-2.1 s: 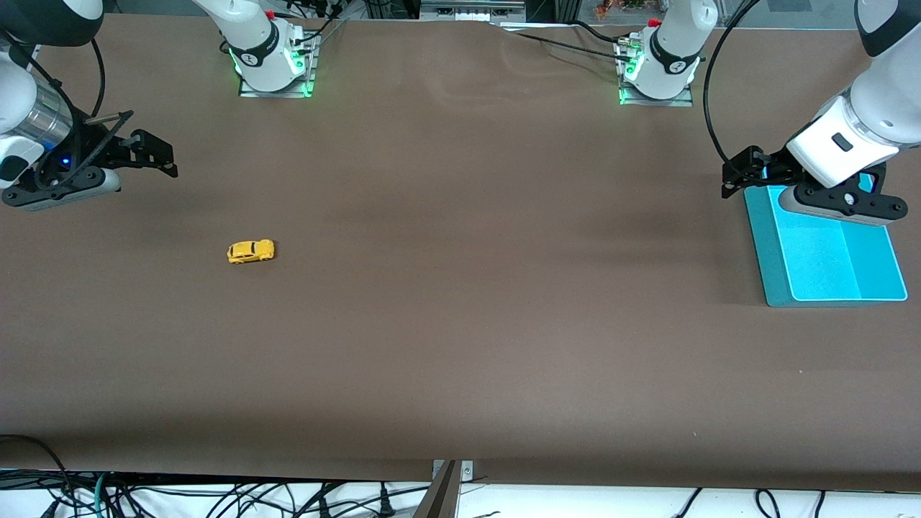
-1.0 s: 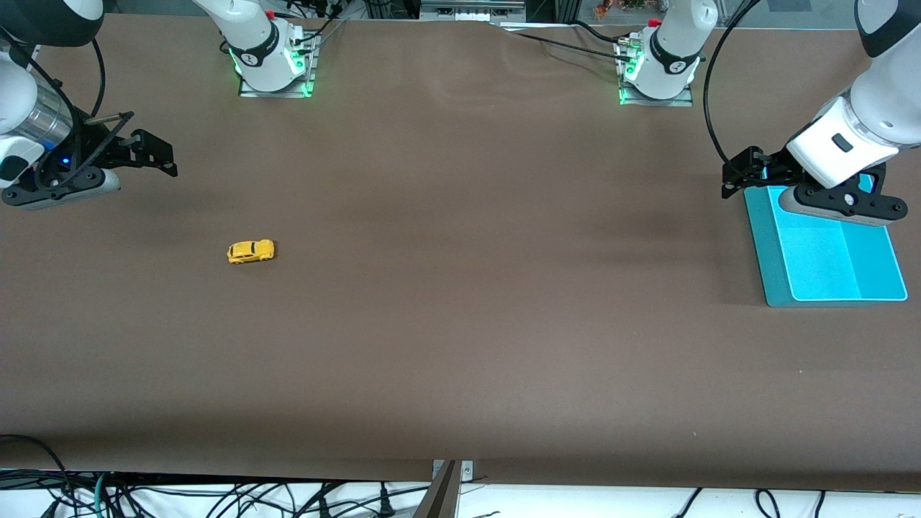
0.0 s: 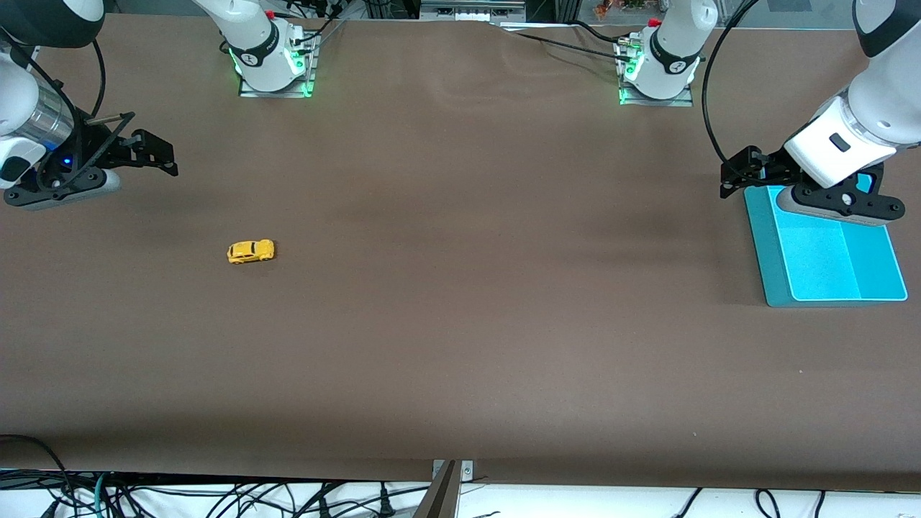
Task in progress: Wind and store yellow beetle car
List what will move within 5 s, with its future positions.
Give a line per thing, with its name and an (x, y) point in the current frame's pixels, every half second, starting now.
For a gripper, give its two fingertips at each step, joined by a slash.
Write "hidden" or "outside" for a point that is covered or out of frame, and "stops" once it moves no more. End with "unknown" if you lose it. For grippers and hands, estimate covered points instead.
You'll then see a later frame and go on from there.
yellow beetle toy car: (250, 252) (250, 252) (250, 252) (250, 252) (250, 252) (251, 251) (252, 250) (267, 250) (280, 249) (272, 248) (238, 248)
robot's right gripper: (121, 183)/(173, 171) (121, 183)/(173, 171) (121, 183)/(172, 171) (156, 206)/(201, 189) (203, 238)/(228, 205) (233, 261)/(239, 226) (240, 261)/(243, 236) (250, 258)/(252, 242) (269, 256)/(271, 240) (266, 256)/(267, 240) (232, 258)/(233, 242)

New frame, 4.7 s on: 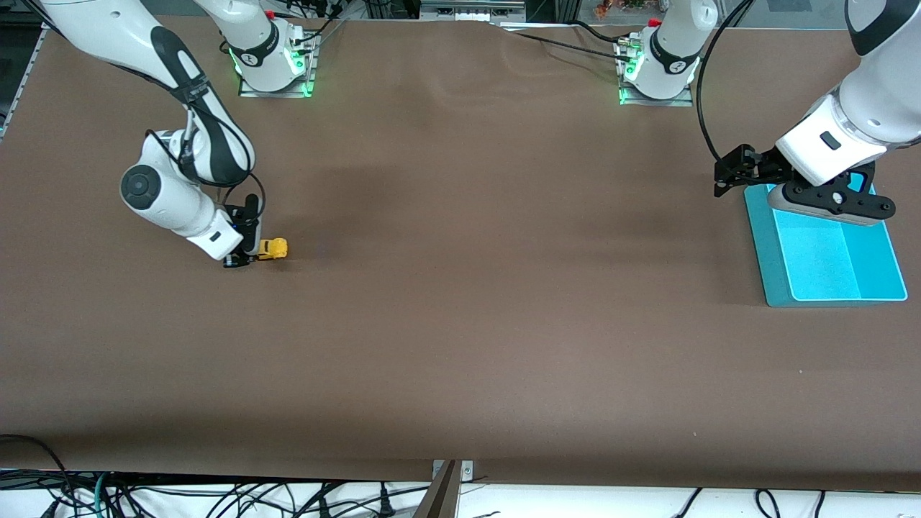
yellow beetle toy car: (265, 249) (218, 247) (194, 244) (246, 239) (393, 234) (591, 231) (694, 227) (722, 226) stops
robot's left gripper: (719, 190)/(775, 201) (718, 190)/(774, 201) (718, 190)/(774, 201) (718, 190)/(774, 201) (717, 189)/(773, 200) (691, 163)/(744, 176) (688, 159)/(740, 174) (688, 158)/(739, 175) (703, 179)/(746, 211) (722, 204)/(746, 241) (717, 201)/(729, 237)
robot's right gripper: (254, 257)/(256, 241) (206, 257)/(208, 241) (174, 250)/(176, 234) (188, 259)/(191, 229) (168, 279)/(179, 239) (133, 242)/(167, 202) (119, 214)/(169, 187) (121, 193)/(174, 180) (119, 185)/(172, 174) (112, 183)/(166, 172) (100, 174)/(157, 164)

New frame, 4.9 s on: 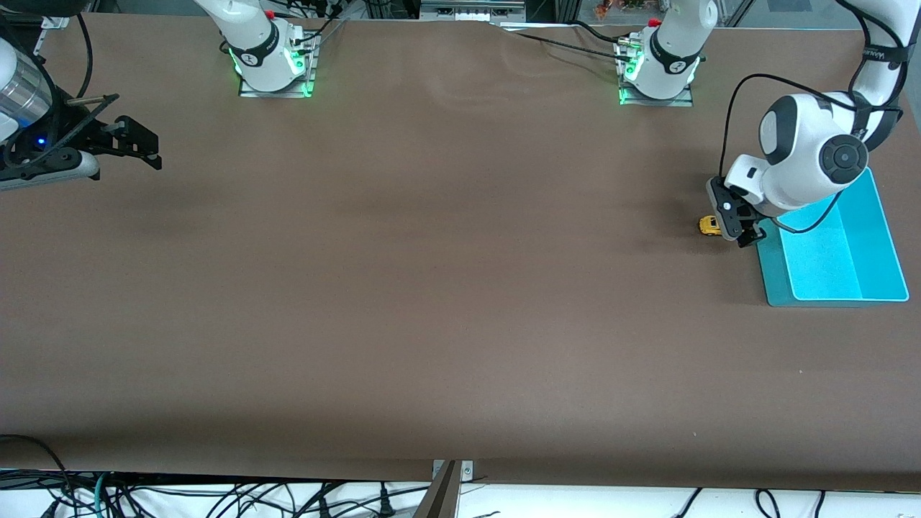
yellow beetle toy car: (722, 226) (722, 226) (722, 226) (725, 229) (739, 230) (762, 233) (787, 236) (804, 239) stops
robot's left gripper: (717, 201)/(731, 237) (719, 206)/(729, 241) (718, 209)/(724, 240) (721, 221)/(725, 238) (735, 221)/(737, 243) (812, 212)/(815, 235) (803, 230)/(804, 250) (809, 225)/(811, 256) (835, 211)/(840, 254) (814, 190)/(834, 234) (750, 180)/(791, 216)

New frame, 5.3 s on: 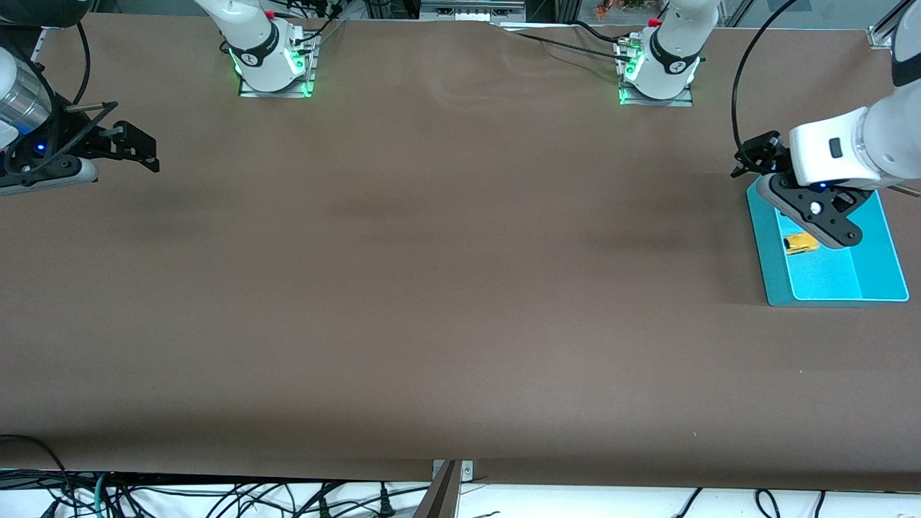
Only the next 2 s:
robot's left gripper: (738, 173)/(784, 208) (731, 187)/(783, 214) (728, 178)/(785, 189) (731, 185)/(788, 193) (735, 186)/(792, 193)

